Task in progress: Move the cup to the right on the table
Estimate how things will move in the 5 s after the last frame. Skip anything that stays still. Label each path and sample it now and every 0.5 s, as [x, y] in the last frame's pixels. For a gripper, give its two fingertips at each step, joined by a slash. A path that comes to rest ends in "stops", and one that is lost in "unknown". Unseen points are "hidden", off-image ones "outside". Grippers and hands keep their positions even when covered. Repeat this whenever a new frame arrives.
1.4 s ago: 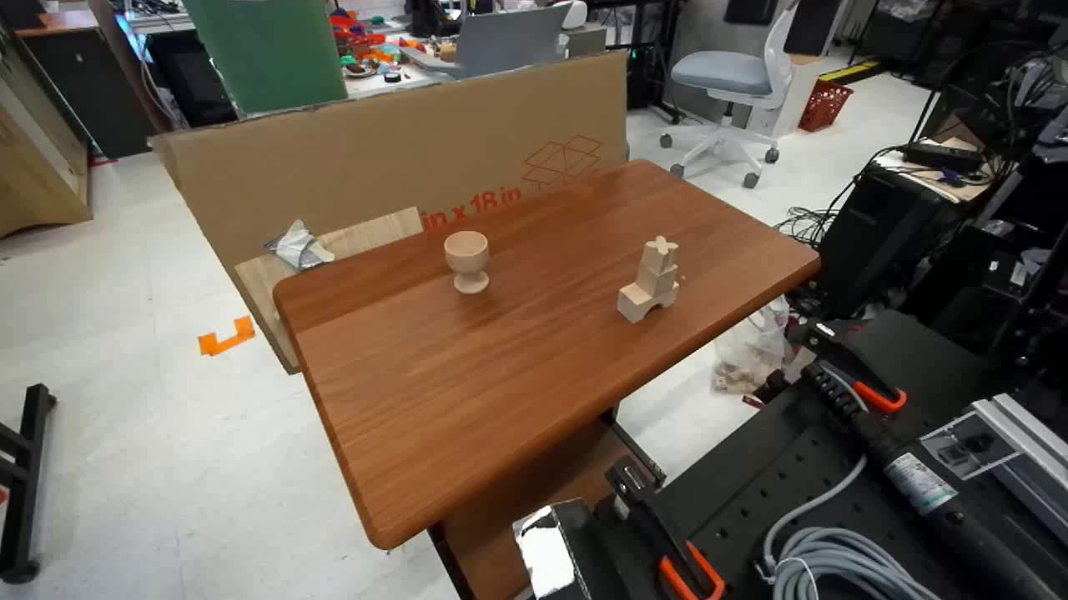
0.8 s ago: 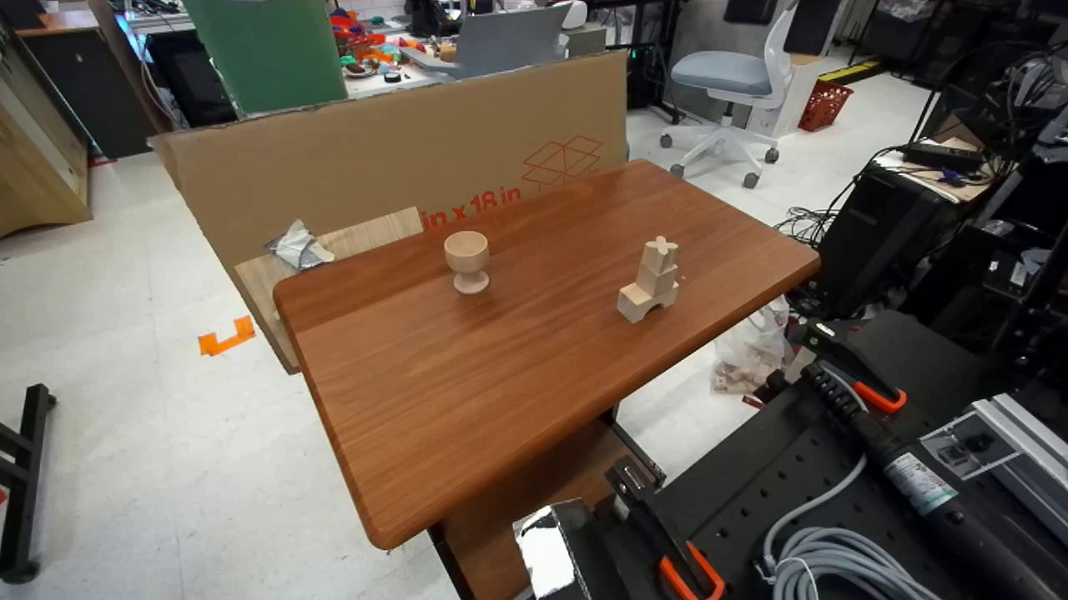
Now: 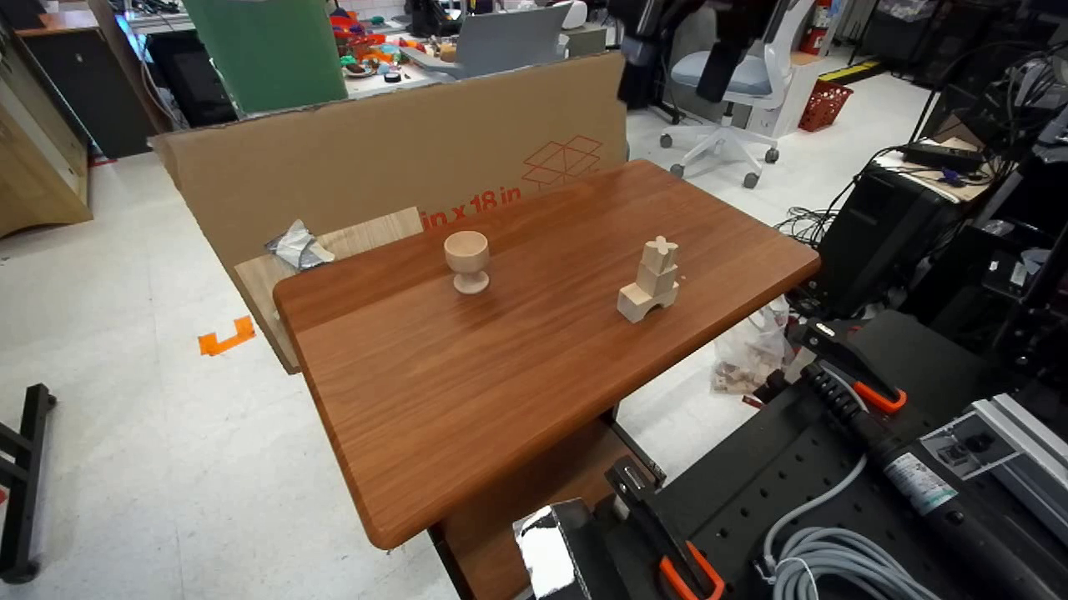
wooden egg cup: [467, 260] [467, 260] [467, 260] [467, 260] [467, 260] [468, 259] [482, 250] [538, 225] [594, 200] [644, 184] [662, 201]
gripper: [703, 100]/[630, 106] [636, 211]/[568, 239] [572, 213]/[499, 242] [532, 221]/[464, 255] [506, 245]/[440, 279] [493, 239]/[441, 266] [498, 235]/[461, 255] [530, 180]/[494, 196] [617, 157]/[582, 172] [663, 176]/[628, 189] [680, 196]/[644, 209]

